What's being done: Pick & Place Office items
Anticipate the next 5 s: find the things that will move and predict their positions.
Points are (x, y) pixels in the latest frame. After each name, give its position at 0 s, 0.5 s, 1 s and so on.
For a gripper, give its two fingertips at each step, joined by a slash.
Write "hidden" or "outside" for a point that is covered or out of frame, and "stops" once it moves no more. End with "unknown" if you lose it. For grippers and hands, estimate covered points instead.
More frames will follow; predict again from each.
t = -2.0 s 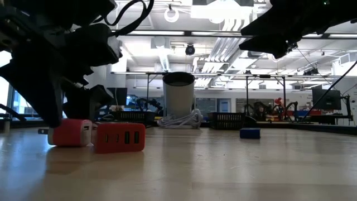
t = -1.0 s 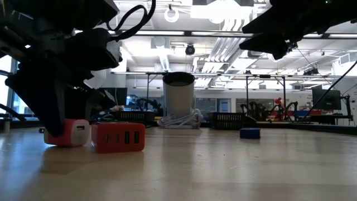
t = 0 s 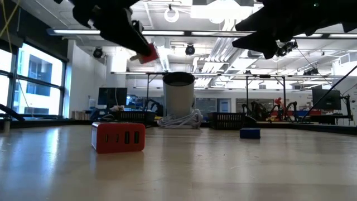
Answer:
small red and white USB charger: (147, 54) (149, 44) (152, 34) (156, 33) (161, 36) (166, 35) (171, 31) (181, 32) (185, 31) stops
robot's left gripper: (154, 57)/(150, 55) (155, 38)/(152, 36) (158, 35)/(155, 33) (162, 30)/(160, 28) (172, 43)/(172, 44) (172, 31)/(172, 35) (173, 30)/(173, 33) (186, 30)/(186, 35) (189, 26)/(190, 30) (189, 27)/(189, 31) (187, 22)/(188, 28)
robot's right gripper: (235, 29)/(232, 44) (233, 29)/(229, 44) (231, 23)/(227, 39) (219, 21)/(216, 38) (184, 17)/(182, 36) (180, 24)/(181, 41) (174, 16)/(175, 34) (173, 17)/(174, 36) (174, 20)/(174, 38) (174, 24)/(174, 34) (174, 22)/(174, 32)

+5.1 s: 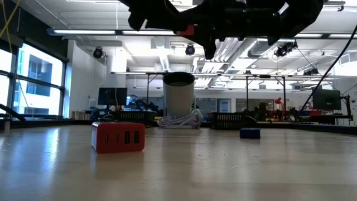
small red and white USB charger: (185, 27) (184, 11) (185, 6) hidden (184, 1) hidden hidden hidden (178, 7) stops
robot's left gripper: (185, 21)/(186, 28) (173, 4)/(178, 9) outside (167, 2)/outside outside outside (180, 6)/outside (167, 23)/(168, 32) (169, 7)/(170, 18) outside/(174, 9) outside/(178, 7)
robot's right gripper: (174, 19)/(174, 29) (175, 2)/(173, 11) outside/(174, 3) outside outside outside outside outside outside/(168, 3) outside/(168, 5) outside/(166, 2)

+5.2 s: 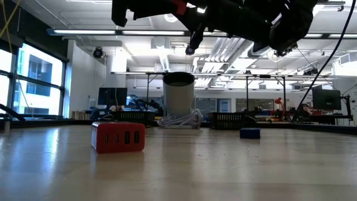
small red and white USB charger: (178, 6) (179, 5) (179, 5) (170, 13) (159, 23) (147, 33) (151, 46) (164, 49) (166, 47) stops
robot's left gripper: outside/(177, 9) outside/(178, 4) outside/(178, 4) outside/(174, 3) (153, 0)/(152, 3) (150, 32)/(147, 34) (154, 47)/(151, 48) (165, 48)/(161, 50) (166, 48)/(163, 49) stops
robot's right gripper: outside/(166, 1) outside/(166, 1) outside/(165, 4) outside/(166, 6) (172, 13)/(172, 24) (174, 35)/(176, 48) (173, 22)/(174, 38) (175, 35)/(177, 51) (169, 36)/(171, 58) (166, 32)/(169, 58) (166, 33)/(169, 57)

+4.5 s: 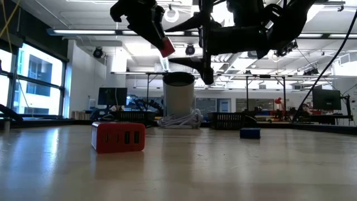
small red and white USB charger: (166, 47) (167, 48) (168, 48) (167, 48) (167, 45) (178, 52) (192, 62) (206, 72) (220, 91) (227, 105) (229, 110)
robot's left gripper: (166, 48)/(163, 49) (167, 49)/(165, 50) (170, 47)/(168, 48) (170, 47)/(168, 49) (171, 44)/(169, 46) (161, 24)/(160, 25) (145, 5)/(144, 3) outside outside outside outside
robot's right gripper: (166, 32)/(169, 58) (166, 33)/(169, 57) (166, 37)/(168, 54) (167, 39)/(168, 52) (167, 36)/(168, 48) (170, 29)/(170, 42) (187, 33)/(188, 45) (205, 65)/(207, 74) (218, 85)/(222, 92) (226, 99)/(230, 105) (226, 104)/(231, 109)

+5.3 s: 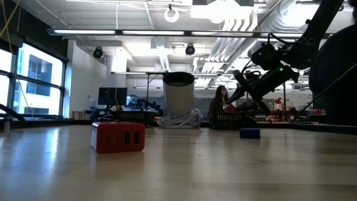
robot's left gripper: outside outside outside (128, 2)/outside outside outside outside outside outside outside outside
robot's right gripper: (227, 104)/(232, 110) (228, 105)/(234, 111) (226, 101)/(232, 109) (222, 44)/(221, 54) outside outside/(291, 7) outside outside/(288, 11) (288, 6)/(277, 18) (289, 6)/(274, 18) (251, 60)/(244, 66)

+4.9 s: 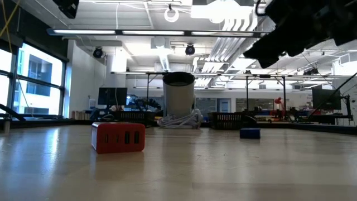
robot's left gripper: outside outside (99, 30)/(86, 15) (112, 37)/(96, 26) (98, 67)/(72, 66) (128, 67)/(108, 69) (147, 38)/(130, 37) (129, 62)/(109, 59) (128, 95)/(90, 93) (129, 99)/(78, 95) (139, 105)/(92, 103)
robot's right gripper: (252, 46)/(244, 54) (254, 79)/(247, 80) (248, 70)/(242, 73) (245, 63)/(241, 68) (235, 53)/(233, 60) (234, 50)/(232, 58) (236, 51)/(234, 59) (238, 50)/(236, 59) (238, 50)/(236, 60) (240, 54)/(238, 63) (244, 55)/(241, 64)

